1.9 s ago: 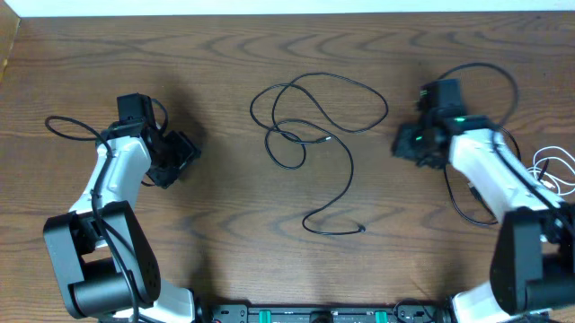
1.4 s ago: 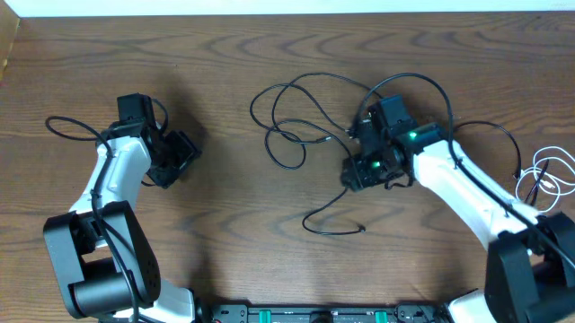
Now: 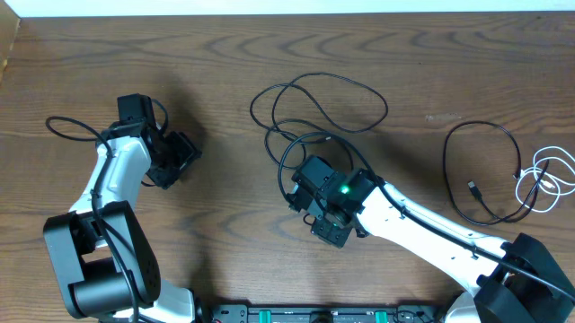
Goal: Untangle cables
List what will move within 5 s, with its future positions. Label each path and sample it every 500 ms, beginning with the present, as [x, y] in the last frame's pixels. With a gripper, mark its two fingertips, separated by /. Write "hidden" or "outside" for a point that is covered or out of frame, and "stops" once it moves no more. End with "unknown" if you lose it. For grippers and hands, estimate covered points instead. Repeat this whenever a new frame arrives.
long black cable: [314, 135] [314, 133] [314, 128] [312, 124] [311, 123] [309, 123] [309, 124] [308, 125] [303, 137] [352, 124] [392, 118]
robot's left gripper: [179, 174]/[198, 155] [180, 174]/[198, 156] [200, 166]/[221, 152] [206, 164]/[226, 152] stops
robot's right gripper: [326, 230]/[332, 220] [319, 202]/[319, 202] [315, 166]/[315, 166] [303, 139]/[303, 139] [297, 138]/[300, 138] [288, 144]/[298, 139] [284, 149]/[299, 138] [290, 143]/[290, 143] [280, 148]/[280, 148] [336, 112]/[336, 112] [487, 99]/[487, 99]

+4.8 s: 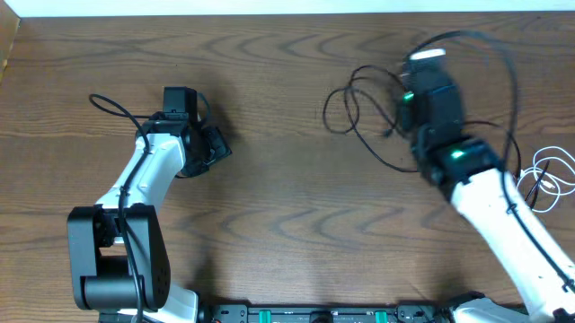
long black cable: [381, 117] [409, 119] [404, 119] [400, 119] [460, 112] [475, 121] [475, 133] [463, 134] stops
robot's right gripper: [429, 87]/[429, 87] [504, 113]/[517, 118] [442, 119]/[479, 132] [426, 138]/[429, 138] [516, 110]/[516, 110] [503, 106]/[555, 123] [465, 147]/[515, 160] [415, 174]/[453, 194] [399, 148]/[423, 177] [365, 148]/[394, 171] [359, 148]/[395, 170]

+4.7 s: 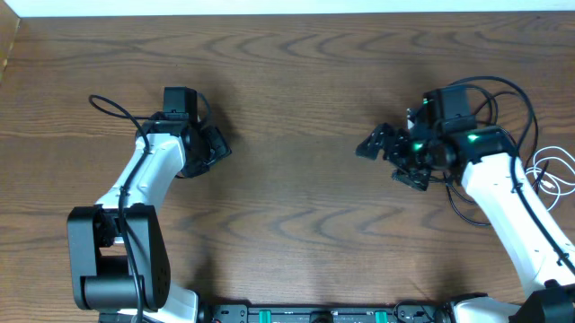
robot's right gripper: [359, 149]/[391, 173] [363, 146]/[398, 169] [360, 141]/[394, 164] [424, 119]/[455, 148] [452, 117]/[483, 147] [470, 118]/[502, 150] [460, 118]/[491, 149] stops

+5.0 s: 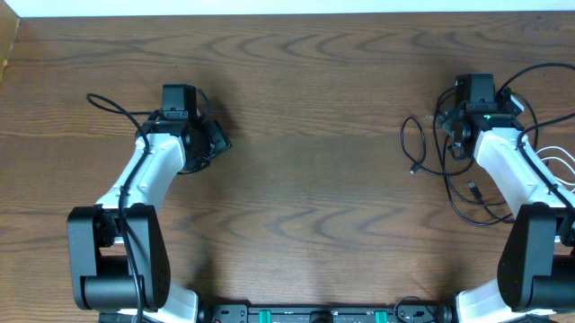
robot's left gripper: [205, 154]/[226, 141] [205, 154]/[226, 141] [205, 154]/[226, 141] [205, 154]/[226, 141] [205, 154]/[226, 141] [194, 132]/[217, 119] [156, 120]/[184, 110] [152, 150]/[180, 141] [168, 205]/[195, 194] [173, 203]/[199, 195] [157, 166]/[186, 170]

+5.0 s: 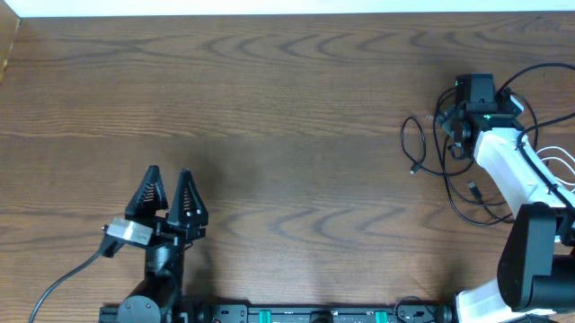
robot's left gripper: [157, 166]/[186, 170] [177, 178]/[204, 176] [172, 182]/[202, 181] stops
robot's right gripper: [459, 118]/[489, 149] [459, 118]/[489, 149] [459, 118]/[489, 149] [459, 118]/[489, 149] [459, 118]/[489, 149] [459, 118]/[489, 149] [459, 118]/[489, 149] [459, 118]/[489, 149] [459, 118]/[489, 149] [459, 118]/[489, 149] [451, 99]/[484, 131]

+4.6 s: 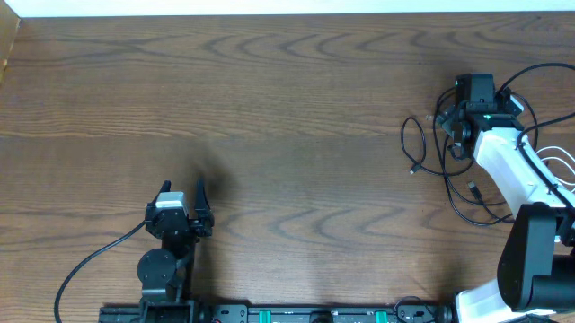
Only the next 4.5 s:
robot's right gripper: [458, 118]/[489, 149] [445, 93]/[480, 125] [430, 87]/[468, 118] [436, 78]/[475, 109] [427, 83]/[476, 100] [423, 125]/[470, 139] [434, 149]/[480, 160] [422, 176]/[474, 174] [429, 180]/[482, 178] [427, 181]/[480, 178]

